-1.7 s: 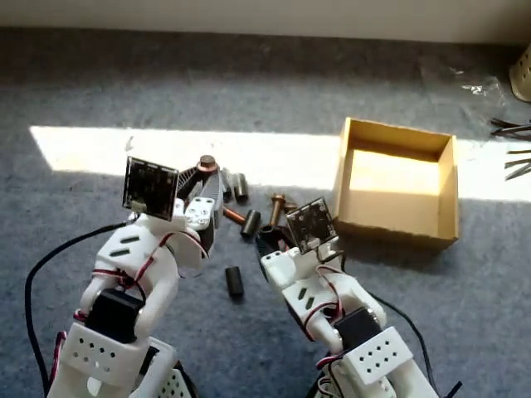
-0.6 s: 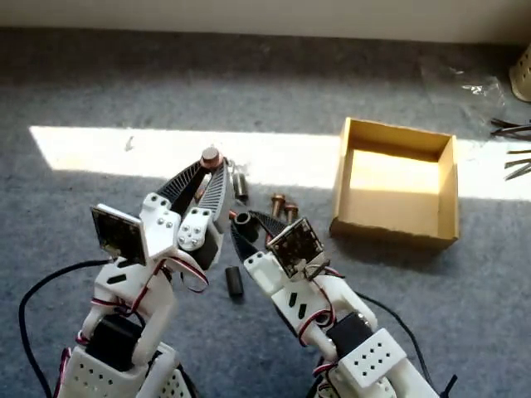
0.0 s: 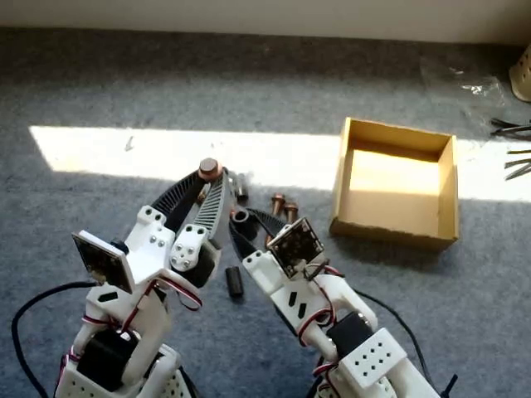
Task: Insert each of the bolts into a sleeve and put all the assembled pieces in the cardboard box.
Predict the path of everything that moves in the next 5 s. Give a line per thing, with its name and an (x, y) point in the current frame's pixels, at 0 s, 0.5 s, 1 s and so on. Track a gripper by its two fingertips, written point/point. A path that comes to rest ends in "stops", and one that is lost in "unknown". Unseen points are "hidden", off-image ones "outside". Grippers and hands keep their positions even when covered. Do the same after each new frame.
copper flange bolt: (206, 182) (206, 183) (206, 183) (209, 184) (213, 186) (225, 195) (237, 201) (247, 204) (250, 205) (255, 209) (271, 211)
black cylindrical sleeve: (243, 222) (240, 221) (236, 220) (235, 220) (236, 221) hidden hidden hidden hidden (256, 207) (271, 210)
left gripper: (203, 171)/(223, 170) (203, 171)/(224, 170) (203, 171)/(224, 170) (206, 172)/(227, 172) (210, 174)/(231, 175) (219, 182)/(239, 182) (227, 186)/(247, 188) (234, 186)/(255, 193) (233, 186)/(259, 195) (230, 192)/(267, 204) (204, 177)/(215, 179)
right gripper: (230, 221)/(250, 209) (226, 220)/(245, 206) (223, 218)/(241, 203) (223, 219)/(241, 203) (224, 221)/(242, 206) (229, 219)/(247, 203) (236, 214)/(254, 200) (243, 210)/(262, 197) (245, 209)/(264, 195) (244, 206)/(266, 193) (260, 206)/(281, 196)

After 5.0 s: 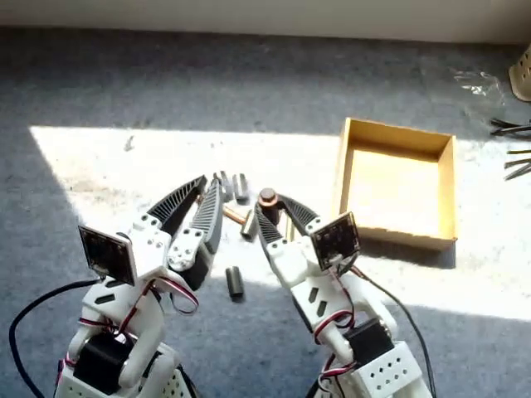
copper flange bolt: (268, 211) (319, 206) hidden hidden (362, 198) (360, 200) (360, 200) (360, 200) hidden hidden (360, 200)
black cylindrical sleeve: (268, 211) (319, 204) hidden hidden hidden hidden (360, 193) (360, 193) hidden hidden (360, 193)
left gripper: (205, 177)/(217, 178) (190, 181)/(197, 182) (175, 182)/(180, 184) (161, 182)/(165, 184) (162, 183)/(166, 185) (161, 180)/(165, 181) (161, 180)/(165, 181) (155, 178)/(159, 178) (142, 173)/(146, 174) (128, 173)/(132, 173) (117, 174)/(121, 174)
right gripper: (256, 206)/(278, 196) (307, 199)/(330, 193) (338, 193)/(359, 190) (355, 187)/(373, 186) (353, 193)/(371, 192) (350, 197)/(371, 195) (350, 189)/(372, 187) (356, 168)/(377, 166) (324, 189)/(342, 184) (290, 230)/(307, 223) (259, 266)/(277, 257)

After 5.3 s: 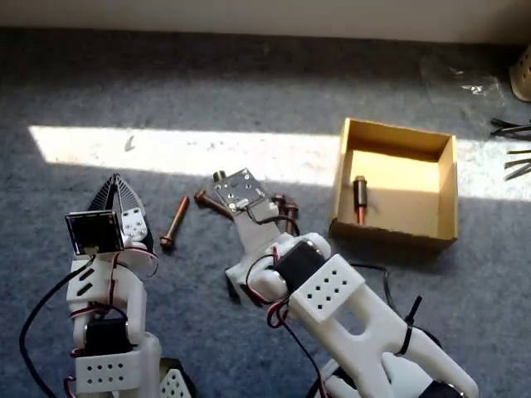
left gripper: (114, 174)/(118, 174) (104, 175)/(109, 175) (100, 175)/(104, 175) (96, 176)/(100, 176) (94, 177)/(98, 177) (94, 177)/(98, 177) (94, 177)/(98, 177) (97, 176)/(101, 176) (111, 175)/(116, 175) (127, 181)/(132, 181) (144, 186)/(148, 187)
right gripper: (242, 280)/(261, 269) (233, 279)/(253, 268) (225, 278)/(246, 267) (221, 281)/(242, 272) (220, 282)/(240, 275) (222, 282)/(240, 275) (229, 275)/(246, 268) (254, 245)/(271, 237) (276, 229)/(294, 222) (295, 225)/(314, 219) (315, 221)/(335, 216)

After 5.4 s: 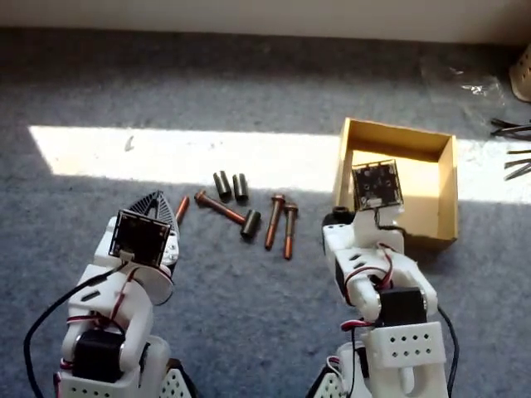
black cylindrical sleeve: (341, 217) (349, 223) (356, 225) (362, 226) (362, 228) (362, 228) (362, 228) (362, 228) (362, 228) (352, 228) (328, 227)
copper flange bolt: (274, 221) (274, 221) (274, 221) (274, 221) (274, 221) (274, 221) (274, 221) (272, 218) (270, 216) (268, 207) (263, 184)
left gripper: (157, 191)/(161, 192) (177, 188)/(182, 190) (210, 187)/(217, 191) (241, 188)/(252, 193) (251, 194)/(270, 201) (257, 197)/(277, 204) (262, 203)/(284, 211) (266, 202)/(285, 210) (271, 200)/(284, 206) (270, 190)/(282, 197) (267, 167)/(279, 173)
right gripper: (330, 217)/(351, 214) (338, 221)/(359, 219) (345, 223)/(367, 222) (350, 223)/(372, 224) (350, 226)/(372, 226) (350, 226)/(372, 226) (350, 226)/(372, 226) (350, 226)/(372, 226) (350, 226)/(372, 226) (341, 226)/(362, 224) (316, 225)/(338, 221)

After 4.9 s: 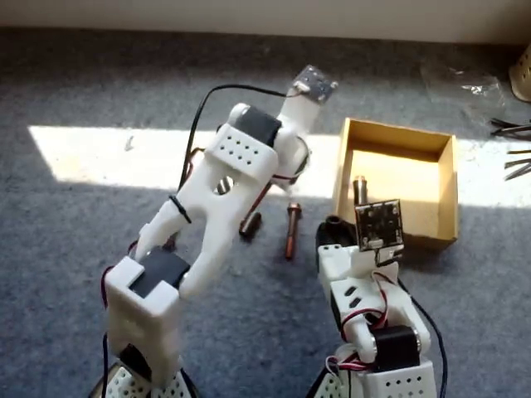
black cylindrical sleeve: (334, 227) (305, 225) (282, 208) (265, 223) (250, 234) (248, 226) (247, 222) (247, 224) (248, 227) stops
copper flange bolt: (265, 190) (258, 162) (264, 141) (246, 142) (230, 147) (218, 159) (213, 164) (223, 173) (233, 180) (236, 186) (237, 192)
left gripper: (269, 172)/(280, 179) (262, 143)/(275, 150) (261, 123)/(276, 129) (244, 123)/(262, 130) (228, 127)/(247, 134) (211, 142)/(234, 146) (207, 148)/(229, 148) (216, 158)/(238, 159) (228, 166)/(249, 168) (231, 171)/(252, 174) (233, 176)/(253, 180)
right gripper: (322, 226)/(344, 222) (294, 223)/(315, 216) (269, 207)/(292, 199) (252, 223)/(273, 212) (238, 235)/(258, 222) (234, 226)/(255, 213) (233, 223)/(255, 211) (235, 225)/(255, 212) (236, 228)/(255, 214) stops

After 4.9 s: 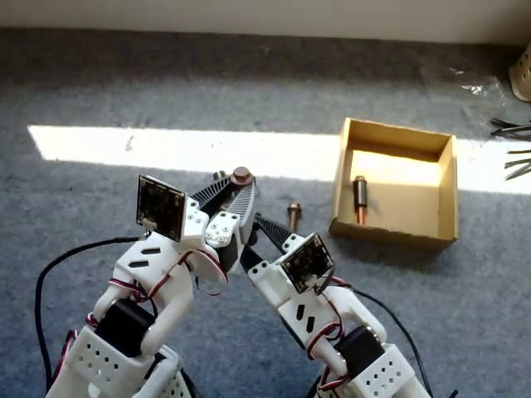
black cylindrical sleeve: (250, 229) (249, 227) (248, 226) hidden hidden (260, 226) (268, 223) (303, 206) (336, 198) (360, 186) (368, 177)
copper flange bolt: (237, 192) (237, 192) (241, 197) (248, 208) (250, 212) (257, 224) (267, 223) (303, 208) (336, 201) (360, 190) (368, 182)
left gripper: (233, 176)/(253, 180) (233, 176)/(253, 180) (236, 182)/(256, 186) (241, 193)/(261, 197) (243, 197)/(262, 201) (240, 194)/(281, 206) (223, 186)/(272, 196) (212, 182)/(222, 185) (198, 180)/(203, 182) (184, 177)/(189, 178) (178, 175)/(182, 177)
right gripper: (238, 229)/(257, 216) (237, 228)/(257, 216) (239, 228)/(259, 217) (244, 230)/(263, 218) (245, 230)/(264, 219) (249, 230)/(268, 218) (257, 224)/(279, 212) (292, 201)/(314, 197) (324, 194)/(347, 191) (348, 184)/(370, 182) (358, 175)/(378, 174)

